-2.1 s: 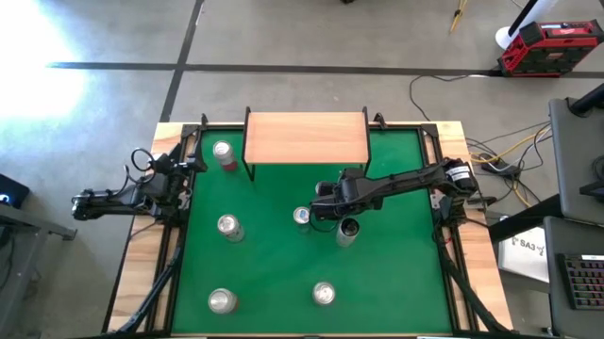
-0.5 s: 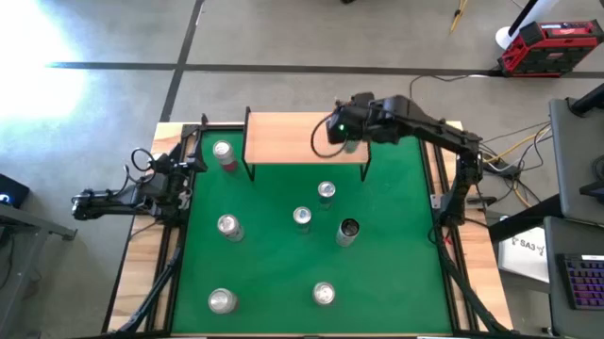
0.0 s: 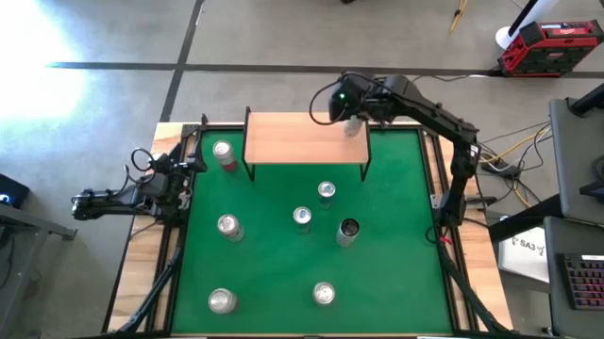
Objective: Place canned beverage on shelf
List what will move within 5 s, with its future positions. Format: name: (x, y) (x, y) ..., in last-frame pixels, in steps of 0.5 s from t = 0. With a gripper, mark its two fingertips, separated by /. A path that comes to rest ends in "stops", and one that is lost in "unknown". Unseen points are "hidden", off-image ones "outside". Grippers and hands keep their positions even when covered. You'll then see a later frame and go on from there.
robot's right gripper: (347, 107)/(365, 106) (348, 100)/(365, 99) (347, 99)/(363, 98) (344, 100)/(364, 99) (344, 118)/(369, 117) (330, 171)/(355, 173) (341, 217)/(366, 223) (336, 225)/(361, 230) (341, 226)/(366, 233) (337, 225)/(362, 231) (336, 229)/(359, 233)

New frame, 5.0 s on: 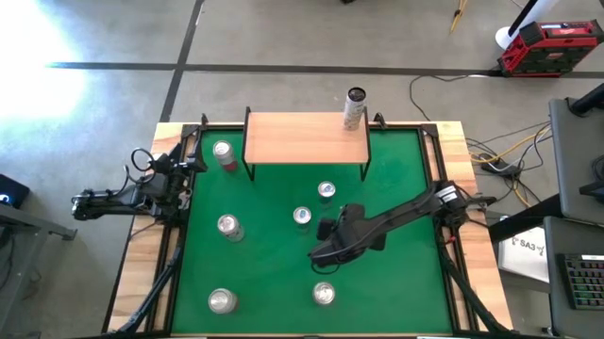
robot's right gripper: (336, 229)/(359, 233) (336, 230)/(352, 234) (339, 199)/(355, 201) (350, 161)/(366, 160) (354, 136)/(371, 133) (349, 132)/(366, 130) (348, 130)/(366, 128) (348, 130)/(365, 129) (347, 130)/(365, 128) (342, 132)/(367, 129) (338, 163)/(364, 162)

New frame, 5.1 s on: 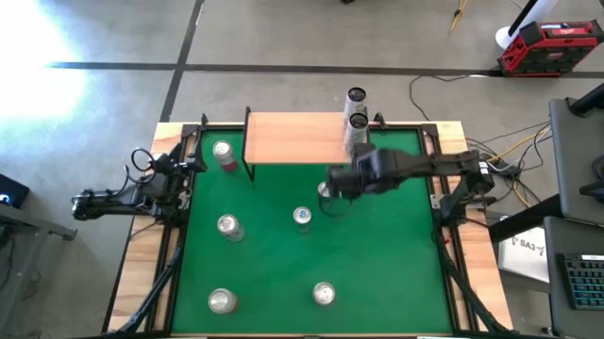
robot's right gripper: (339, 172)/(364, 172) (330, 201)/(355, 198) (319, 214)/(343, 206) (318, 213)/(342, 207) (312, 204)/(337, 201) (315, 195)/(338, 190) (314, 192)/(337, 187) (316, 194)/(330, 192) (319, 189)/(332, 195) stops

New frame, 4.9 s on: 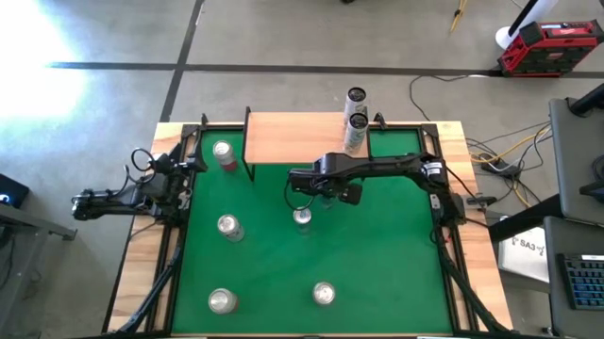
robot's right gripper: (317, 190)/(335, 195) (313, 188)/(338, 185) (315, 190)/(340, 187) (315, 191)/(340, 189) (317, 193)/(339, 191) (320, 196)/(334, 195) (315, 181)/(330, 179) (313, 150)/(329, 146) (310, 130)/(327, 129) (313, 121)/(329, 120) (313, 120)/(330, 118)

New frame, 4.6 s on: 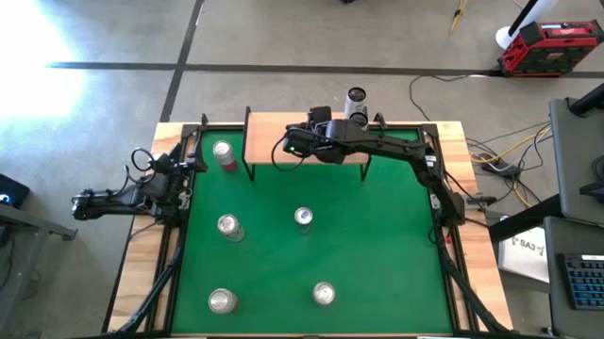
slim blue and silver can: hidden hidden hidden hidden hidden (321, 131) (322, 129) (322, 127) (323, 125) (324, 121) (326, 118)
robot's right gripper: (313, 120)/(329, 119) (312, 120)/(330, 119) (312, 121)/(332, 119) (315, 128)/(334, 126) (312, 137)/(332, 135) (309, 138)/(329, 138) (309, 135)/(328, 137) (313, 133)/(328, 135) (318, 128)/(328, 130) (320, 123)/(330, 126) (320, 119)/(330, 123)

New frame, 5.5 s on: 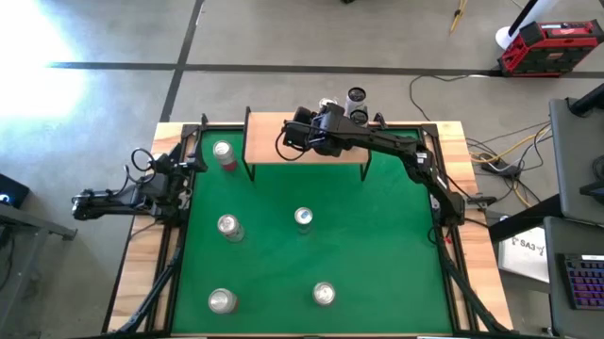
robot's right gripper: (321, 116)/(331, 121) (323, 114)/(332, 119) (322, 115)/(332, 120) (315, 129)/(331, 134) (306, 172)/(326, 171) (302, 196)/(324, 191) (295, 219)/(320, 211) (292, 225)/(315, 217) (292, 219)/(315, 214) (296, 218)/(312, 216) (304, 212)/(318, 211)

